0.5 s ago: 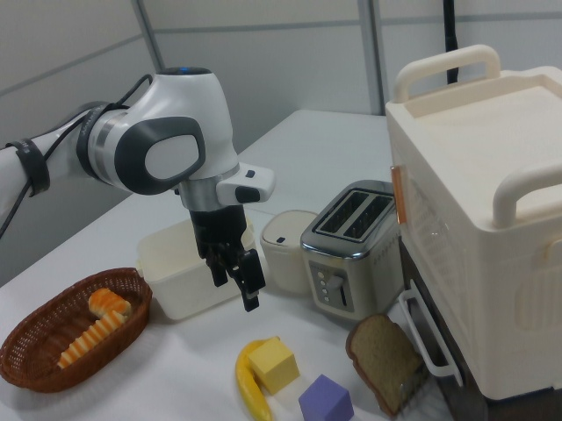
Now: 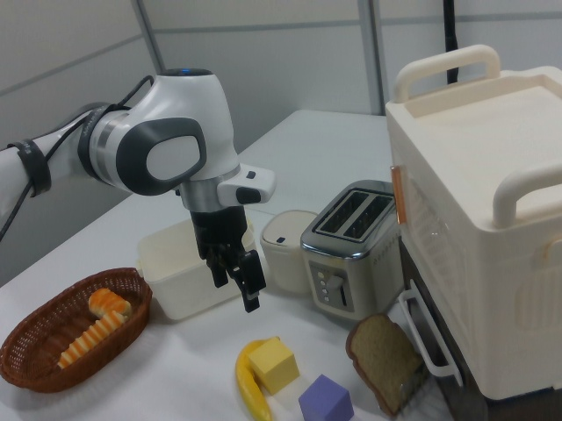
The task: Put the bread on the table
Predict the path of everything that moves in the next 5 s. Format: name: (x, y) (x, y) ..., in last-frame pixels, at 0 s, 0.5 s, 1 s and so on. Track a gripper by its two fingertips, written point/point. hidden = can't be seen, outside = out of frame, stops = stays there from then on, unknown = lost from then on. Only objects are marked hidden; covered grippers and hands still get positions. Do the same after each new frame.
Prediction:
gripper: (252, 308)/(224, 286) (252, 308)/(224, 286) (252, 308)/(223, 286) (254, 309)/(226, 287) (255, 309)/(227, 286) (255, 309)/(227, 286) (256, 310)/(228, 288) (251, 307)/(221, 287) (200, 284)/(170, 272) (136, 295)/(109, 288) (92, 326)/(69, 321)

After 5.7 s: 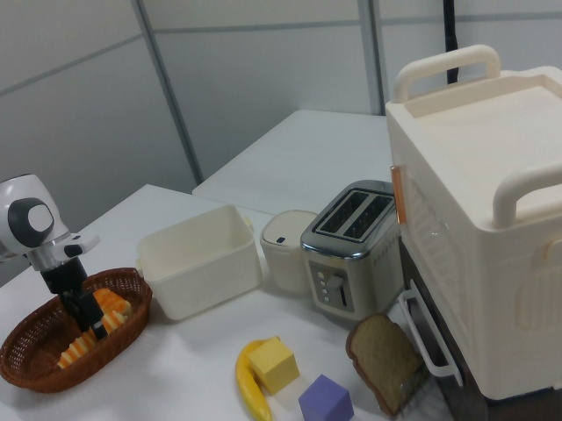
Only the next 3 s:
long ridged bread roll: (91, 339) (95, 334) (129, 335) (180, 340) (219, 343) (214, 341) (210, 339)
gripper: (102, 336)/(87, 330) (101, 337)/(97, 336) (95, 306)/(91, 305) (158, 313)/(147, 309) (175, 316)/(151, 307) (230, 315)/(202, 299) (256, 310)/(226, 286)

